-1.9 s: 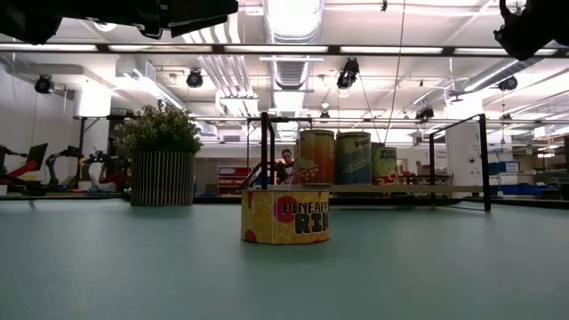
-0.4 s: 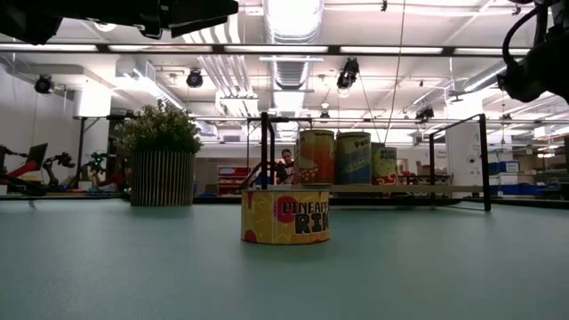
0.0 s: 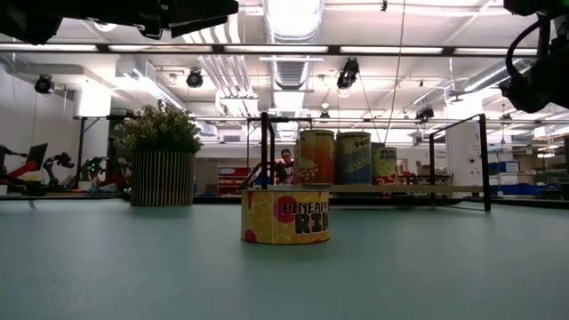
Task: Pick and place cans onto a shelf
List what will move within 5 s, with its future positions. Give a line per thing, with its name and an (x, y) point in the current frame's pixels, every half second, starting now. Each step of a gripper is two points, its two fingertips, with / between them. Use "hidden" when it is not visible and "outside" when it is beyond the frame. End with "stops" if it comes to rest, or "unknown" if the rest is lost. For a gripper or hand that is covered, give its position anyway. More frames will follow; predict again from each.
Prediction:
green chicken soup can: hidden (531, 133) (438, 116) (415, 139) (401, 155) (395, 158) stops
robot's right gripper: outside (518, 110)/(546, 126) (428, 101)/(443, 109) (405, 131)/(417, 131) (393, 144)/(405, 144) (387, 148)/(398, 147) (385, 146)/(397, 145) (390, 121)/(401, 122) (394, 134)/(394, 134) (396, 144)/(396, 144) (397, 144)/(397, 144)

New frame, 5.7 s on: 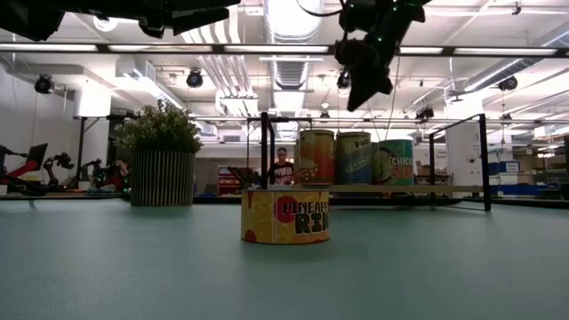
robot's left gripper: (229, 12)/outside (252, 28)/(259, 24) (284, 52)/(285, 52) (323, 122)/(323, 122) (322, 145)/(322, 145) (328, 152)/(328, 152) (328, 158)/(328, 158) (328, 155)/(328, 155) (327, 154)/(327, 154) (331, 150)/(331, 150) (329, 95)/(329, 95)
robot's right gripper: (351, 111)/(351, 111) (335, 72)/(335, 72) (347, 34)/(347, 34) (366, 39)/(366, 39) (373, 34)/(373, 34) (374, 35)/(374, 35) (374, 36)/(374, 36) (374, 36)/(374, 36) (375, 38)/(375, 38) (376, 39)/(376, 39) (370, 43)/(370, 43)

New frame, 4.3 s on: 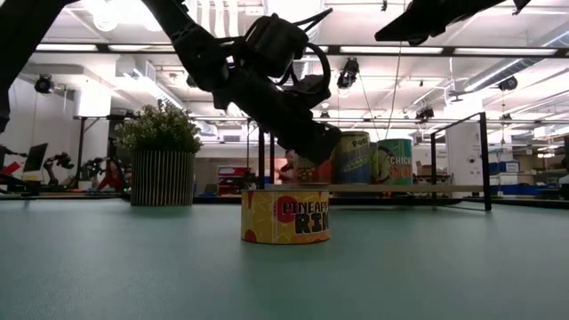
robot's left gripper: (328, 155)/(328, 155) (333, 129)/(333, 129) (289, 48)/(289, 48) (243, 20)/(243, 20) (235, 25)/(235, 25) (235, 26)/(235, 26) (235, 26)/(235, 26) (235, 27)/(235, 27) (244, 46)/(244, 46) (245, 92)/(245, 92) (215, 144)/(215, 144)
robot's right gripper: (375, 38)/(375, 38) (376, 39)/(376, 39) (351, 69)/(351, 69) (333, 122)/(333, 122) (317, 136)/(317, 136) (314, 145)/(314, 145) (314, 144)/(314, 144) (317, 112)/(317, 112) (357, 33)/(357, 33) (389, 57)/(389, 57) (384, 69)/(384, 69)

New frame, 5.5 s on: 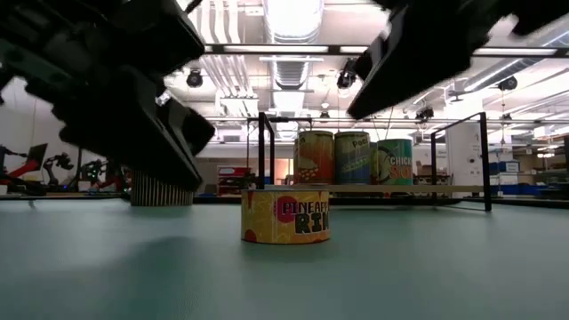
yellow pineapple rings can: (285, 216) (285, 216) (285, 216) (310, 180) (351, 120) (392, 77) (428, 101) (440, 133) (441, 136) (440, 134) (440, 113)
robot's left gripper: (197, 181)/(197, 181) (224, 195)/(224, 195) (226, 193)/(226, 193) (227, 193)/(227, 193) (227, 193)/(227, 193) (233, 189)/(233, 189) (233, 189)/(233, 189) (232, 190)/(232, 190) (227, 196)/(227, 196) stops
robot's right gripper: (358, 106)/(358, 106) (315, 160)/(314, 162) (297, 171)/(294, 181) (294, 202)/(292, 202) (347, 139)/(332, 147) (389, 69)/(392, 75) (425, 102)/(441, 106) (437, 138)/(458, 139) (433, 147)/(456, 149) (427, 138)/(448, 139) (433, 116)/(451, 116)

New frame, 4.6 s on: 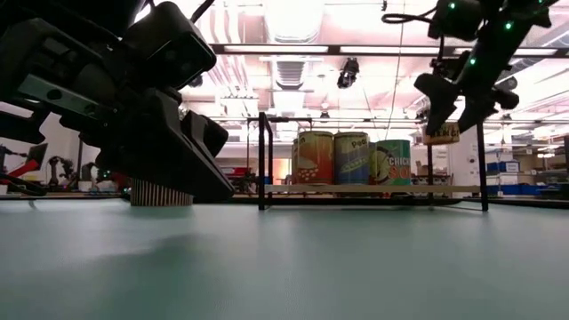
yellow pineapple rings can: (440, 133) (440, 108) (443, 132) (441, 144) (438, 154) (439, 164) (455, 175) stops
robot's right gripper: (430, 134)/(452, 135) (434, 110)/(449, 110) (448, 129)/(442, 122) (443, 155)/(437, 145) (437, 162)/(434, 151) (435, 165)/(434, 152) (423, 155)/(424, 144) (448, 147)/(448, 147) (445, 154)/(445, 154) (456, 166)/(456, 166) (449, 168)/(449, 168)

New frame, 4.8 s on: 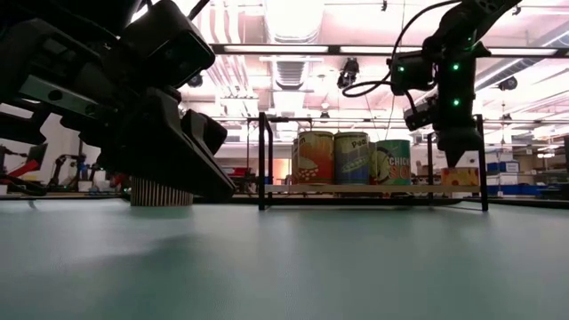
robot's left gripper: (229, 193)/(229, 193) (229, 193)/(229, 193) (229, 193)/(229, 193) (228, 193)/(228, 193) (227, 194)/(227, 194) (216, 204)/(216, 204) (209, 208)/(209, 208) (217, 189)/(217, 189) (215, 193)/(215, 193) (210, 199)/(209, 199) (210, 198)/(210, 198)
robot's right gripper: (452, 167)/(452, 167) (447, 167)/(447, 167) (439, 141)/(439, 141) (429, 136)/(429, 136) (406, 125)/(406, 125) (435, 116)/(435, 116) (456, 141)/(456, 141) (472, 155)/(472, 155) (452, 147)/(452, 147) (449, 154)/(449, 154) (455, 162)/(455, 162)

